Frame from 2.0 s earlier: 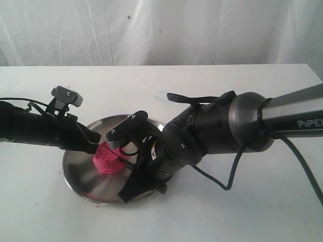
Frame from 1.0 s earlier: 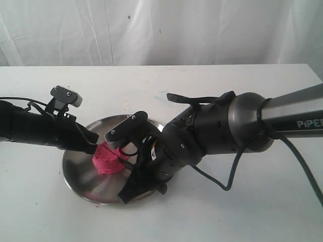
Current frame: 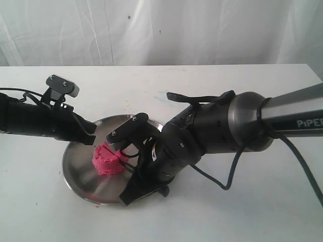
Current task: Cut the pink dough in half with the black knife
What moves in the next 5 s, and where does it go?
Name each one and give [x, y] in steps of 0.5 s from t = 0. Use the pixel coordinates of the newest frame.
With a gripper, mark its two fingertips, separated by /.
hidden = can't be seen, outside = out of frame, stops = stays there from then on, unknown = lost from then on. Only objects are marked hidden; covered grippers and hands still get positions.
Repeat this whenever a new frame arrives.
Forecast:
black knife: [136, 169] [139, 171] [138, 169] [142, 174] [149, 178] [151, 178] [157, 181] [156, 179] [146, 171] [138, 170] [135, 173]
pink dough half: [106, 162] [106, 162] [106, 162] [106, 163] [106, 163] [106, 164] [105, 165] [105, 166] [106, 166] [106, 166] [104, 169]
robot's left gripper: [95, 129]/[96, 130] [95, 129]/[96, 130] [96, 129]/[97, 129] [97, 129]/[98, 129] [97, 129]/[98, 129] [97, 129]/[98, 129] [97, 129]/[98, 129] [97, 129]/[99, 129] [98, 129]/[99, 129] [97, 119]/[98, 119] [93, 98]/[94, 98]
robot's right gripper: [142, 184]/[149, 178] [148, 188]/[154, 182] [145, 186]/[151, 179] [154, 192]/[159, 185] [167, 199]/[172, 191] [170, 201]/[175, 193] [179, 201]/[183, 193] [185, 203]/[189, 194] [165, 189]/[170, 181] [155, 188]/[160, 181] [154, 192]/[159, 185]

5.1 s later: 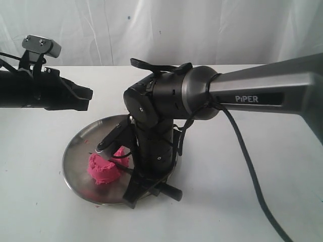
black knife: [135, 174] [141, 168] [146, 163] [143, 166] [130, 181] [137, 172] [147, 161] [143, 154] [127, 155] [125, 167] [127, 169]
pink dough half: [103, 169] [103, 170] [102, 171] [101, 171] [96, 177] [94, 178] stops
pink dough half: [117, 157] [120, 154] [124, 150] [128, 148] [127, 150] [127, 151] [131, 146] [134, 141] stops
robot's left gripper: [92, 95]/[93, 95] [87, 103]/[88, 103] stops
robot's right gripper: [153, 194]/[158, 187] [152, 196]/[156, 188] [158, 184]/[163, 177] [161, 182]/[166, 175] [146, 203]/[151, 195] [155, 192]/[160, 184] [170, 173]/[175, 166] [154, 180]/[160, 174] [135, 177]/[141, 174] [131, 188]/[137, 185] [123, 167]/[140, 160]

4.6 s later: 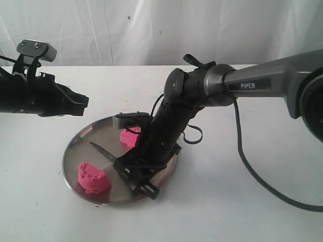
robot's right gripper: [130, 188]/[137, 185] [122, 160]/[139, 153] [149, 124]/[150, 124] [198, 109]/[198, 109] [277, 46]/[278, 46] [288, 106]/[288, 106] [296, 148]/[297, 148] [296, 187]/[296, 187] [295, 195]/[295, 195] stops

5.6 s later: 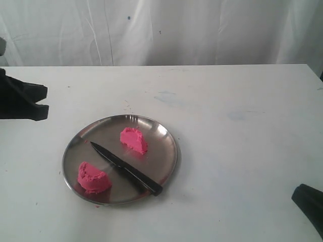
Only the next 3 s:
robot's left gripper: [44, 90]/[46, 91] outside outside outside outside stops

